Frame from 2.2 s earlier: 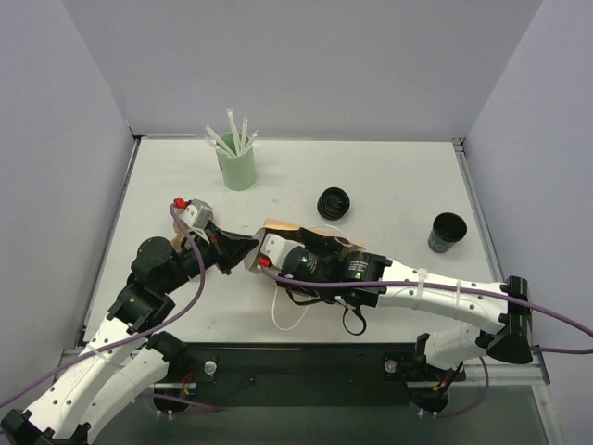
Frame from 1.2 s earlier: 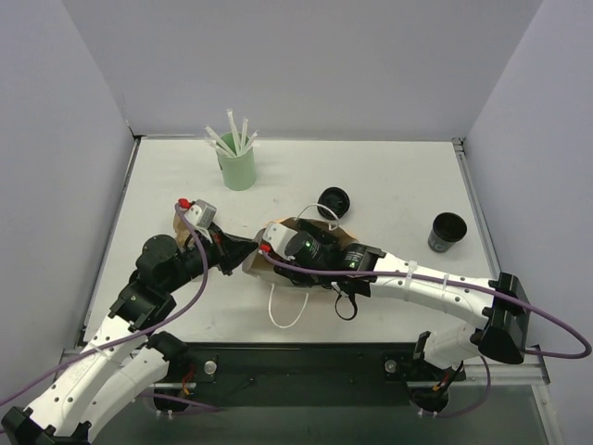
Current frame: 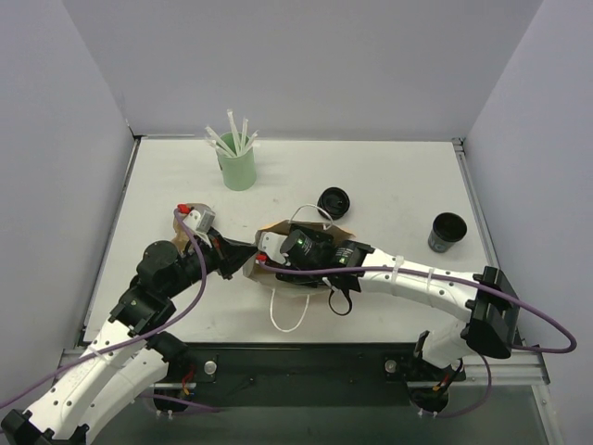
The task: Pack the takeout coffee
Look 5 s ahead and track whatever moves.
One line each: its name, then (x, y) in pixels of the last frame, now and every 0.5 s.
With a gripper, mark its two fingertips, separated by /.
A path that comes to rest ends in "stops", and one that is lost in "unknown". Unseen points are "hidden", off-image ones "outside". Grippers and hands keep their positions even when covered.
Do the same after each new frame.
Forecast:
robot's left gripper: (257, 246)/(257, 246) (243, 245)/(252, 250) (246, 250)/(247, 251) (247, 251)/(247, 251) (249, 249)/(249, 249) (253, 254)/(253, 254) (257, 257)/(257, 257) (257, 264)/(257, 264) stops
robot's right gripper: (304, 267)/(312, 244) (304, 269)/(311, 246) (304, 272)/(312, 249) (304, 270)/(311, 246) (309, 266)/(314, 242) (317, 260)/(319, 237) (314, 254)/(318, 232) (311, 255)/(315, 233) (308, 254)/(314, 233) (307, 253)/(316, 230) (301, 266)/(310, 243)

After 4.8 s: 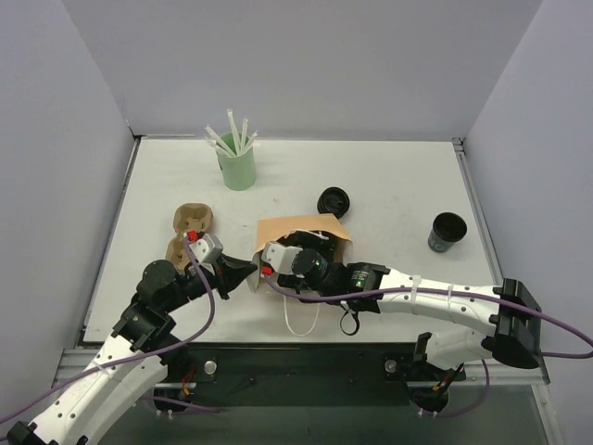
robot's right gripper: (302, 263)/(311, 240) (297, 269)/(306, 246) (291, 267)/(299, 244) (288, 263)/(296, 242) (296, 261)/(305, 238) (309, 263)/(314, 240) (315, 266)/(317, 243) (312, 261)/(312, 237) (315, 260)/(315, 237) (315, 255)/(316, 233) (311, 252)/(313, 230)

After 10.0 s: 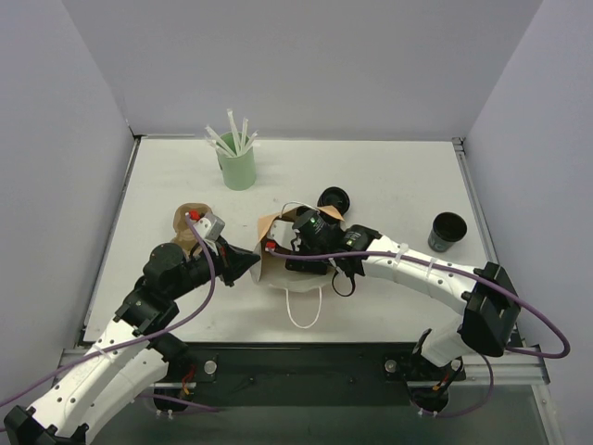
robot's right gripper: (312, 256)/(320, 223) (314, 258)/(322, 225) (314, 256)/(323, 223) (315, 255)/(324, 221) (318, 248)/(325, 225) (324, 240)/(329, 229) (331, 238)/(333, 234) (327, 232)/(330, 228) (309, 247)/(320, 231) (303, 261)/(318, 244) (300, 262)/(313, 248)

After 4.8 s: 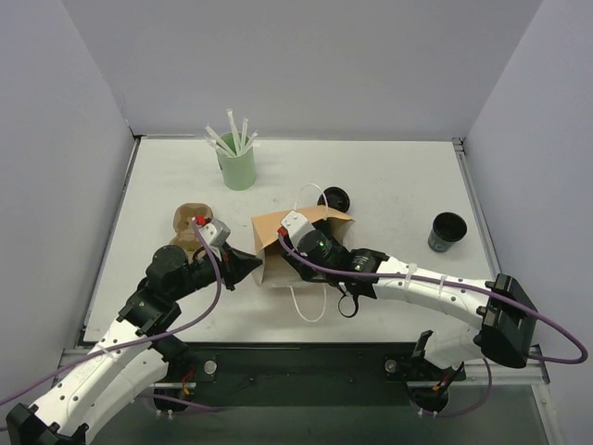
robot's left gripper: (262, 259)/(262, 259) (260, 260)/(260, 260) (260, 260)/(260, 260) (261, 260)/(261, 260) (261, 260)/(261, 260) (260, 259)/(260, 259) (259, 260)/(259, 260) (258, 262)/(258, 262) (255, 249)/(255, 249) (260, 255)/(260, 255) (263, 259)/(263, 259)
robot's right gripper: (300, 259)/(314, 245) (304, 262)/(315, 243) (311, 266)/(315, 248) (309, 267)/(312, 248) (302, 260)/(310, 240) (302, 259)/(309, 245) (305, 253)/(305, 251) (306, 253)/(307, 252) (296, 250)/(296, 250) (294, 257)/(303, 250) (293, 261)/(313, 247)

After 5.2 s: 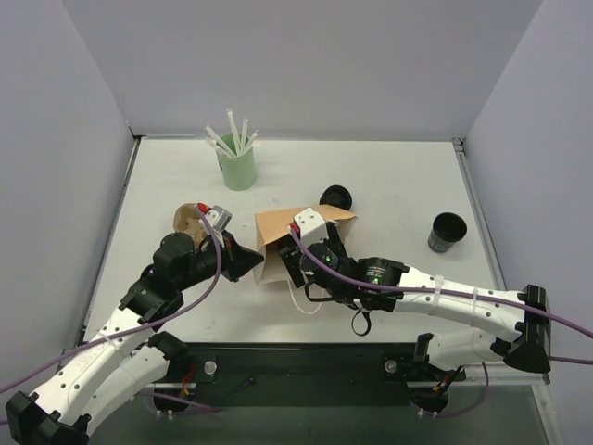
brown paper bag: (303, 245) (304, 247) (306, 249) (305, 248) (304, 247) (303, 247) (303, 247) (301, 243) (296, 238) stops
robot's right gripper: (292, 263)/(315, 248) (285, 263)/(313, 248) (285, 259)/(317, 246) (285, 257)/(319, 247) (289, 255)/(317, 247) (296, 252)/(308, 248) (298, 251)/(314, 245) (294, 252)/(326, 240) (286, 254)/(314, 237) (288, 252)/(307, 236) (288, 251)/(306, 236)

